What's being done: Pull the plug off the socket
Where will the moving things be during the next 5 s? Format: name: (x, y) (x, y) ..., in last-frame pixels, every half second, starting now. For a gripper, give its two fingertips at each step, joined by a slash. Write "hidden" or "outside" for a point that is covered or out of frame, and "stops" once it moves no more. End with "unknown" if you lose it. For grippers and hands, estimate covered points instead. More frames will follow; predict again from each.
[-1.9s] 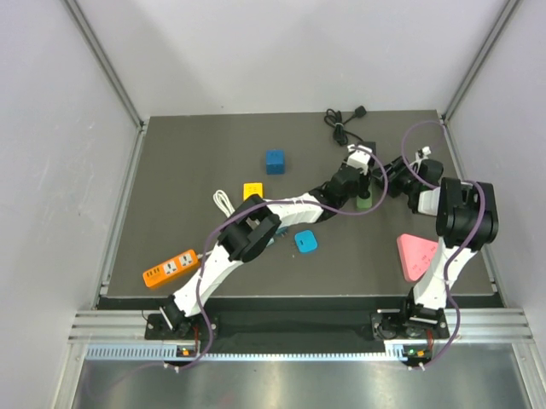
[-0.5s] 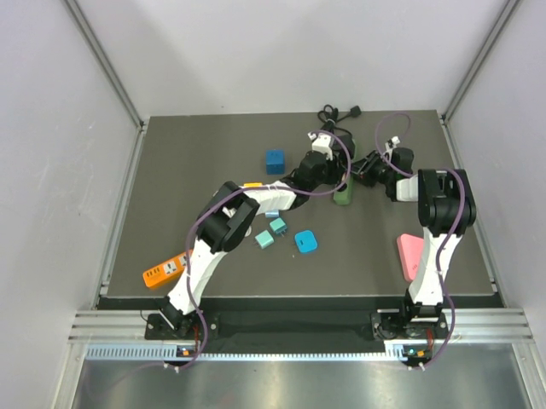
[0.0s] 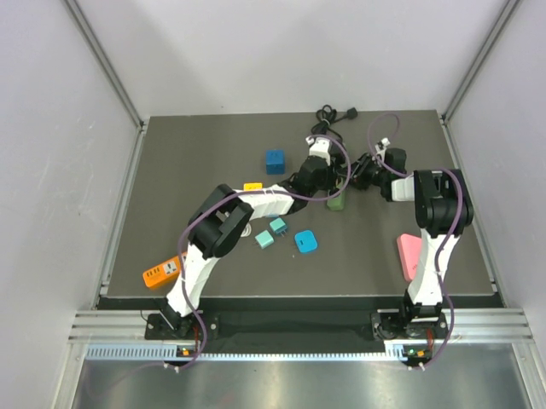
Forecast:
small yellow plug: (337, 181) (332, 184) (330, 183) (325, 185) (326, 180) (337, 167) (322, 204) (305, 219) (297, 225) stops
black cube plug adapter: (334, 152) (329, 154) (329, 154) (323, 156) (328, 152) (336, 148) stops
robot's left gripper: (328, 174)/(336, 175) (322, 177)/(331, 177) (323, 177)/(331, 177) (317, 179)/(325, 178) (320, 172)/(328, 172) (332, 158)/(340, 159) (313, 204)/(321, 206) (299, 214)/(308, 215) (296, 185)/(321, 188) (316, 148)/(339, 151) (324, 143)/(346, 144)

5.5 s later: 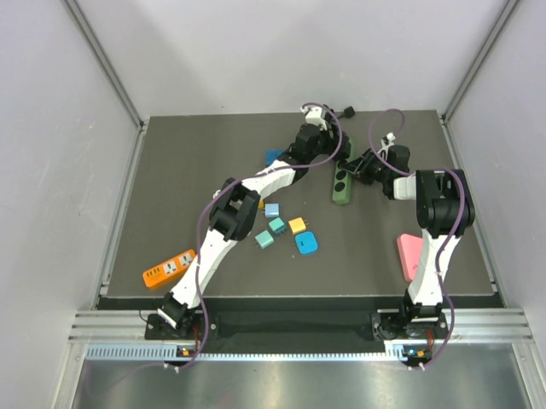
black cube plug adapter: (340, 148) (338, 149) (336, 150) (334, 151) (330, 151) (325, 150) (316, 164) (307, 179) (296, 193) (292, 196) (290, 199)
robot's left gripper: (330, 139)/(347, 139) (331, 150)/(346, 150) (329, 154)/(345, 153) (328, 154)/(344, 153) (318, 159)/(333, 155) (318, 151)/(336, 149) (325, 137)/(340, 131) (304, 172)/(322, 175) (286, 192)/(305, 195) (281, 197)/(300, 200) (281, 199)/(299, 203)

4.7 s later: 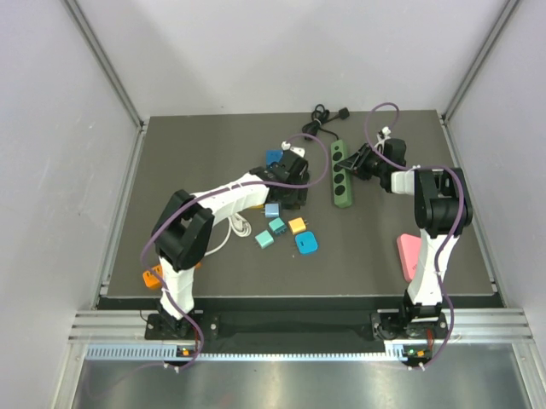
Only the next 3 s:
black cube plug adapter: (291, 197) (290, 199) (292, 187) stops
robot's left gripper: (281, 197)/(300, 200) (280, 199)/(300, 203) (279, 186)/(306, 190) (274, 179)/(302, 182) (242, 209)/(270, 211) (243, 259)/(263, 259) unknown
robot's right gripper: (340, 165)/(344, 168) (340, 165)/(344, 168) (340, 163)/(347, 169) (347, 159)/(364, 169) (372, 149)/(399, 157) (331, 235)/(357, 235) unknown

